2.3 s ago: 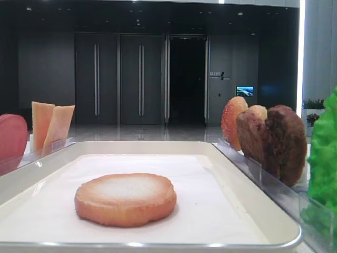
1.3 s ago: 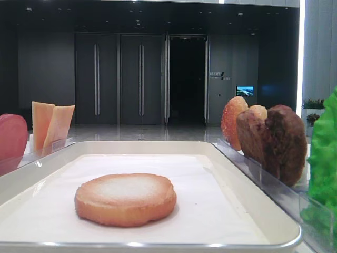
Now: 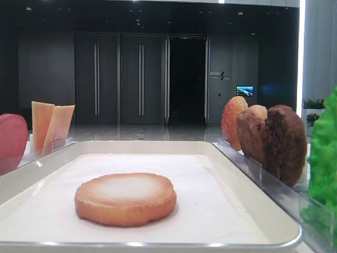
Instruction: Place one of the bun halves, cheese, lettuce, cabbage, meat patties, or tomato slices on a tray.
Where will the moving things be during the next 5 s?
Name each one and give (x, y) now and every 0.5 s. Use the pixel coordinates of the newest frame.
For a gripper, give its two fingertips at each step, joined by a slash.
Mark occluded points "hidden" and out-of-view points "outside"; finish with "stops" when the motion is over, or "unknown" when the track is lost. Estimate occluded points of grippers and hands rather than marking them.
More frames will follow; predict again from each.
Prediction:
green lettuce leaf: (333, 154) (333, 154) (333, 154) (333, 154) (333, 154) (333, 154) (333, 154) (333, 153) (328, 119) (324, 71) (318, 23)
black robot gripper: outside outside outside outside outside (333, 70)/(336, 72) (335, 90)/(336, 92) (336, 99)/(336, 100) (336, 62)/(336, 64) (336, 42)/(336, 44) outside

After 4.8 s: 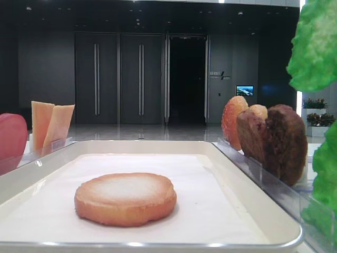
green lettuce leaf: (321, 31) (308, 11) (171, 3) (103, 62) (77, 93) (92, 117) (91, 136) (96, 143) (106, 150) (107, 152) (110, 158)
black robot gripper: outside outside outside (124, 10)/(129, 12) (98, 45)/(103, 52) (109, 72)/(115, 79) (110, 89)/(116, 97) (115, 99)/(123, 107) (129, 109)/(137, 116) (132, 111)/(140, 118) (129, 110)/(149, 122)

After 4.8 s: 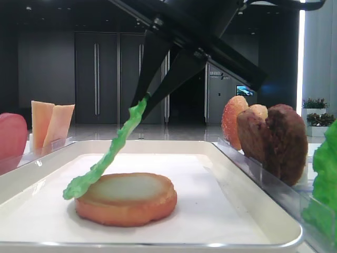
green lettuce leaf: (107, 152) (114, 167) (130, 186) stops
black robot gripper: (132, 111)/(140, 118) (127, 110)/(162, 128) (141, 118)/(201, 142) (149, 98)/(218, 122) (158, 77)/(235, 102) (195, 58)/(273, 75) (243, 40)/(314, 49) (323, 38)/(336, 42) outside outside outside

